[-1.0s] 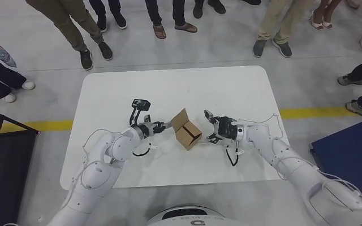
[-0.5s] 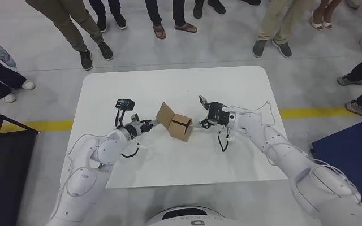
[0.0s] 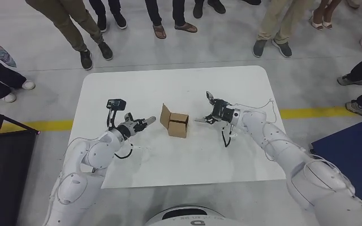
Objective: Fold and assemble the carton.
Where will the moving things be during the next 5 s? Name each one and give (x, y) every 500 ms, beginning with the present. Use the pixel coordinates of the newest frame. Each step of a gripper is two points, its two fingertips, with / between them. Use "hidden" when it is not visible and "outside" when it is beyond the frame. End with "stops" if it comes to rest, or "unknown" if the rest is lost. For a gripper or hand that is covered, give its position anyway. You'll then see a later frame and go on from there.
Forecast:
robot's left gripper: (131, 117)/(156, 118) (144, 113)/(170, 118) (148, 115)/(174, 121) (149, 116)/(175, 123) (149, 116)/(175, 123) (149, 116)/(175, 123) (149, 116)/(175, 123) (146, 113)/(157, 102) (159, 120)/(165, 112) (167, 119)/(172, 115) (168, 120)/(173, 117)
robot's right gripper: (195, 122)/(204, 93) (191, 127)/(200, 98) (190, 127)/(199, 98) (194, 123)/(204, 93) (190, 127)/(199, 97) (187, 128)/(195, 97) (190, 123)/(200, 93) (195, 120)/(208, 88) (193, 121)/(206, 90) (190, 122)/(203, 91) (187, 124)/(199, 92)

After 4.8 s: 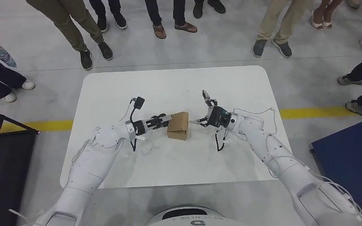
robot's left gripper: (168, 119)/(173, 116) (168, 121)/(173, 118) (168, 122)/(175, 122) (167, 123)/(175, 123) (168, 123)/(176, 123) (169, 123)/(176, 123) (168, 120)/(177, 120) (128, 107)/(132, 103) stops
robot's right gripper: (188, 123)/(200, 92) (184, 126)/(195, 94) (184, 129)/(194, 97) (187, 131)/(195, 100) (191, 123)/(202, 95) (185, 127)/(194, 99) (186, 122)/(196, 94) (176, 118)/(177, 111) (173, 123)/(173, 122) (173, 123)/(173, 123) (194, 130)/(194, 129)

